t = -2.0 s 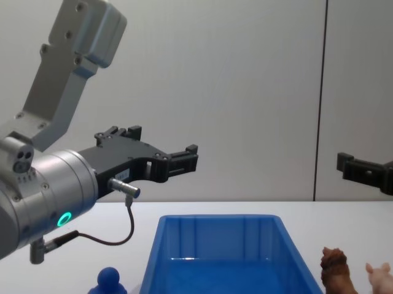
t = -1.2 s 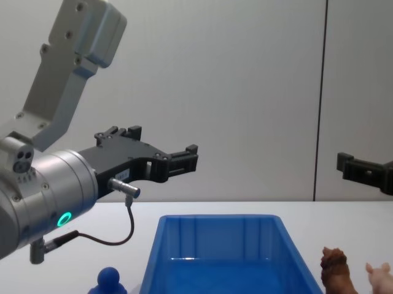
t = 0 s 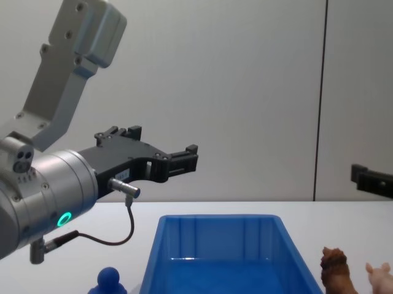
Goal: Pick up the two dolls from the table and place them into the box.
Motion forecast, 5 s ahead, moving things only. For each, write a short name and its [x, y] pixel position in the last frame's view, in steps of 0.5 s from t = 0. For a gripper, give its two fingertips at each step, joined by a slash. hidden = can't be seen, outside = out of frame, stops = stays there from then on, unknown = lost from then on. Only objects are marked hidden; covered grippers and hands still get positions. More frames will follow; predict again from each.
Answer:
pink toy pig: [385, 288] [385, 288] [385, 288] [385, 288] [386, 288] [383, 276] [375, 225] hidden hidden hidden hidden
robot's right gripper: [353, 172]/outside [370, 211]/outside [381, 253]/outside [382, 292]/outside outside outside [378, 251]/outside [329, 203]/[350, 197] [256, 213]/[285, 204] [250, 219]/[301, 205] [296, 213]/[350, 200]

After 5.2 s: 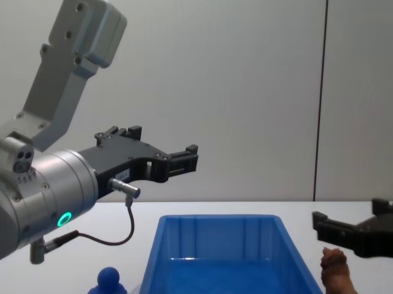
brown toy lion: [339, 280] [341, 280] [342, 280] [344, 281] [342, 256] [322, 222] [279, 232] [255, 290] [247, 285] stops
robot's left gripper: [137, 132]/[190, 151] [137, 132]/[190, 151] [137, 132]/[190, 151] [137, 132]/[190, 151] [137, 132]/[190, 151] [137, 132]/[190, 151] [137, 132]/[190, 151] [137, 132]/[190, 151] [137, 132]/[190, 151] [137, 132]/[190, 151] [125, 139]/[177, 158]
robot's right gripper: [314, 219]/[370, 206] [333, 251]/[392, 238] [328, 287]/[385, 274] outside [345, 292]/[362, 289] [323, 235]/[340, 232] [264, 202]/[281, 198] [229, 211]/[271, 201] [255, 210]/[310, 198] [299, 212]/[358, 201] [314, 212]/[373, 203]

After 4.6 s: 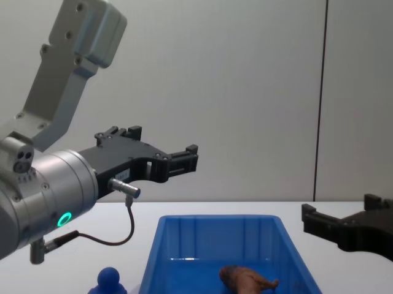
blue rubber duck: [108, 288] [108, 288] [108, 288] [108, 288] [108, 288] [108, 288] [109, 288] [110, 273] [113, 249] [131, 197] [177, 170]
robot's left gripper: [137, 132]/[190, 151] [118, 143]/[171, 162] [89, 172]/[140, 189] [75, 208]/[126, 225] [74, 234]/[123, 252] [79, 248]/[126, 268] [95, 262]/[129, 276] [108, 268]/[121, 274] [111, 236]/[120, 240] [129, 175]/[134, 177] [174, 145]/[181, 148]
robot's right gripper: [304, 212]/[363, 202] [315, 212]/[375, 203] [318, 213]/[378, 203] stops

